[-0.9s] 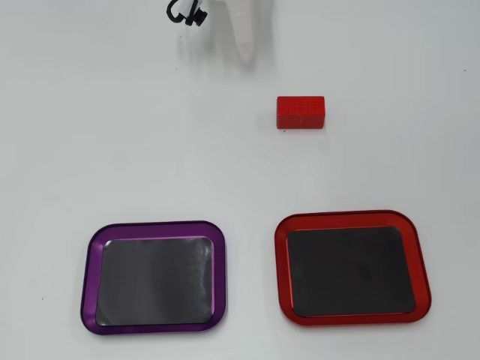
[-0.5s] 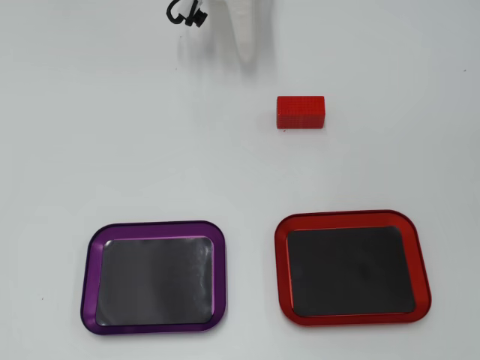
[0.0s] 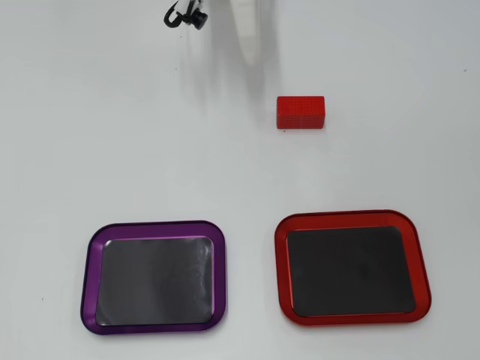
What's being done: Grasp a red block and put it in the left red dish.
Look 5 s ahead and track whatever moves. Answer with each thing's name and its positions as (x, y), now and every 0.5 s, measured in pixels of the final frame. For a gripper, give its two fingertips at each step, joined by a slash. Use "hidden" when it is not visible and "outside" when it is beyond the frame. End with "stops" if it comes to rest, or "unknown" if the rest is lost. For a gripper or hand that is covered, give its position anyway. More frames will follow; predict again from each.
red block: (301, 112) (301, 112) (301, 112) (301, 112) (301, 112) (301, 112) (301, 107) (301, 103) (322, 94) (374, 78) (358, 204)
gripper: (247, 59)/(247, 59) (248, 33)/(249, 39) (310, 46)/(317, 84) (306, 60)/(311, 97) (285, 82)/(291, 118) (280, 84)/(285, 113) (296, 79)/(302, 101) (302, 76)/(305, 85) (338, 72)/(341, 76) (388, 82)/(393, 81) (371, 217)/(375, 221)

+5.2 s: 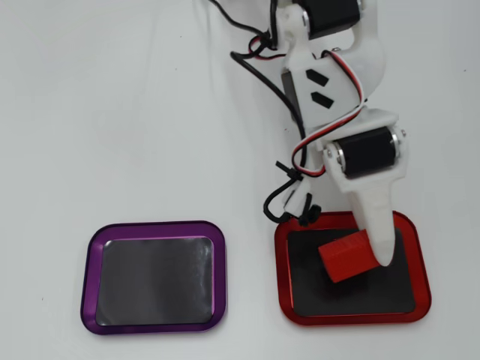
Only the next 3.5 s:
red block: (351, 255) (357, 281) stops
gripper: (365, 233)/(368, 237) (366, 237)/(372, 244) (358, 195)/(374, 216) (301, 30)/(312, 42) outside (234, 57)/(233, 67) (233, 46)/(233, 47) (233, 45)/(233, 45)

